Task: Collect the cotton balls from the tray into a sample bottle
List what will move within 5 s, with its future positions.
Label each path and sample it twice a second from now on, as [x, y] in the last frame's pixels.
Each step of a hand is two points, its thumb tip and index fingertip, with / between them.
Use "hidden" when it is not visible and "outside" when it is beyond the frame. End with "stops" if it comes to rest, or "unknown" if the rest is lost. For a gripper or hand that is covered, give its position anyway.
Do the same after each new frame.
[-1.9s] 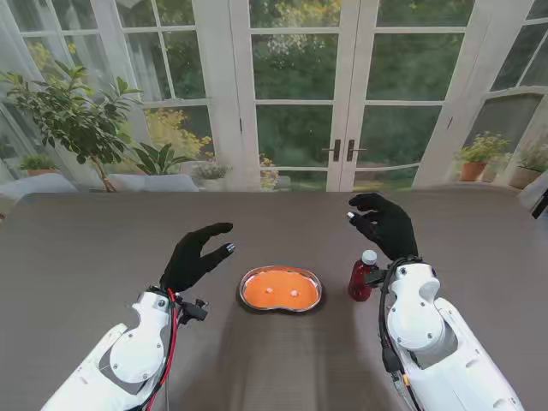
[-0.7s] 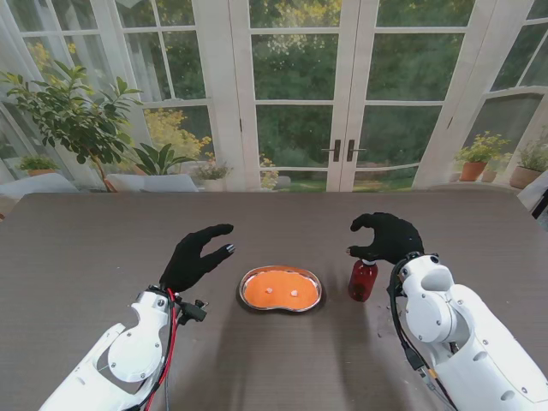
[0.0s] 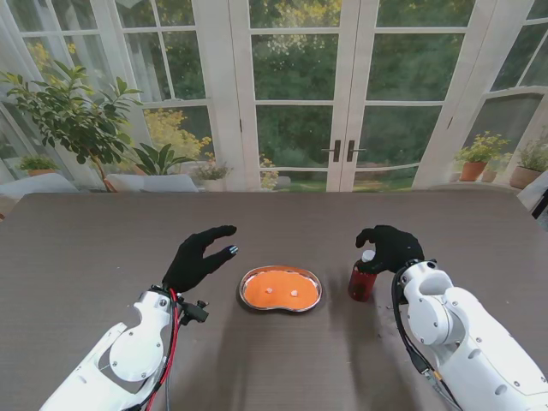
dark red sample bottle: [362, 279] [366, 274] [368, 277] [363, 274] [343, 250] [312, 235] [290, 236] [274, 241] [268, 242] [264, 244] [259, 247]
white bottle cap: [369, 257] [372, 252] [372, 250] [366, 244] [346, 219] [317, 204] [298, 204] [283, 209] [277, 210] [272, 212] [267, 217]
left robot hand: [236, 249]/[236, 229] [237, 249]/[237, 229] [239, 250]/[239, 230] [245, 252]/[245, 233] [258, 258]/[256, 230] [272, 261]/[267, 222] [283, 258]/[277, 217] [288, 254]/[273, 219] [286, 251]/[266, 223] [283, 252]/[261, 226] [278, 257]/[257, 229]
right robot hand: [356, 266]/[358, 246] [362, 265]/[362, 253] [361, 260]/[363, 253] [353, 253]/[357, 246] [333, 229]/[337, 222] [303, 214]/[307, 206] [283, 214]/[287, 207] [267, 220]/[272, 211] [261, 219]/[264, 206] [257, 215]/[261, 197] [257, 217]/[265, 199]

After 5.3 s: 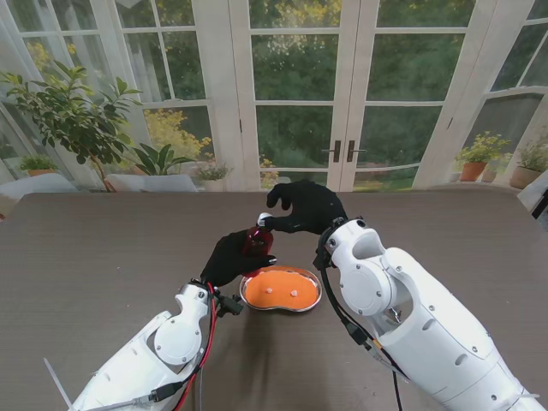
left robot hand: [276, 260]/[254, 231] [273, 262]/[253, 233] [271, 264]/[251, 234] [269, 267]/[250, 236] stops
right robot hand: [259, 223]/[269, 205] [259, 227]/[267, 210] [261, 230]/[266, 217] [263, 232]/[259, 217] [264, 234]/[259, 215] [261, 231]/[272, 215] [261, 233]/[268, 219] [262, 235]/[264, 221] [265, 236]/[259, 220] [261, 236]/[260, 214] [255, 234]/[271, 217]

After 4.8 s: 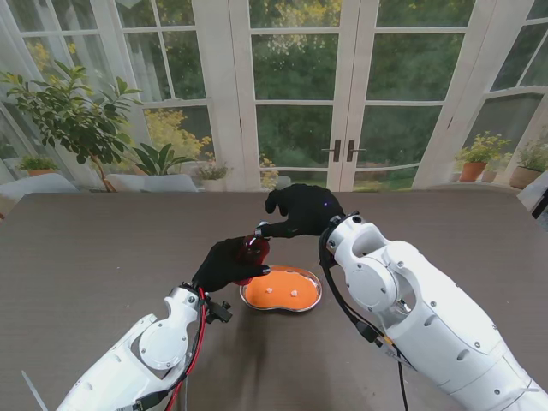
right robot hand: [256, 231]/[269, 212] [253, 238]/[274, 225] [253, 239]/[271, 226] [260, 237]/[266, 224] [261, 237]/[265, 223] [265, 236]/[266, 221] [268, 238]/[263, 222] [269, 238]/[260, 219] [263, 237]/[264, 213] [259, 238]/[270, 222] [259, 238]/[271, 226]

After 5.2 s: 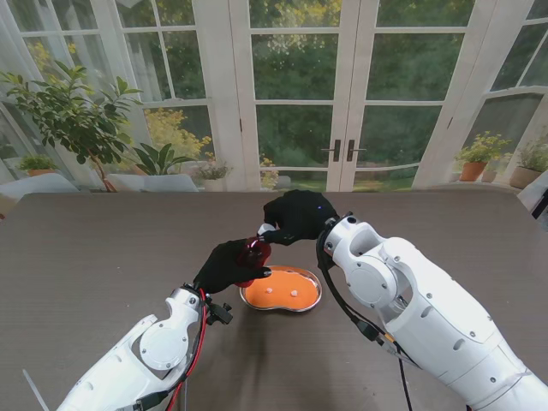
right robot hand: [260, 237]/[270, 225] [266, 239]/[265, 223] [269, 239]/[265, 223] [271, 240]/[264, 223] [271, 241]/[260, 219] [263, 241]/[267, 223] [255, 241]/[276, 228] [256, 241]/[271, 227] [264, 240]/[268, 225] [266, 240]/[266, 226] [269, 241]/[263, 226]

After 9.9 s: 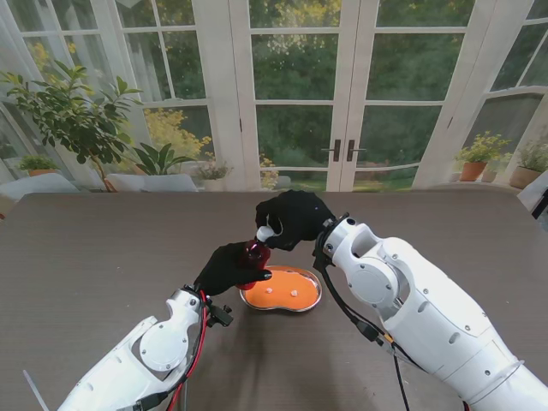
dark red sample bottle: [254, 263] [255, 261] [254, 259] [252, 257] [247, 255] stops
white bottle cap: [265, 234] [268, 230] [279, 222] [299, 215] [326, 232] [339, 255] [343, 266] [344, 271] [346, 274] stops
left robot hand: [271, 276]/[252, 243] [272, 274]/[252, 242] [271, 273]/[252, 241] [268, 272]/[249, 240] [263, 270]/[245, 238] stops
right robot hand: [266, 242]/[260, 228] [268, 239]/[264, 223] [278, 231]/[276, 215] [296, 225]/[297, 208] [324, 240]/[324, 225] [337, 262]/[337, 248] [342, 273]/[341, 258] [343, 278]/[341, 263] [345, 280]/[343, 265] [342, 274]/[343, 261] [325, 258]/[327, 245]

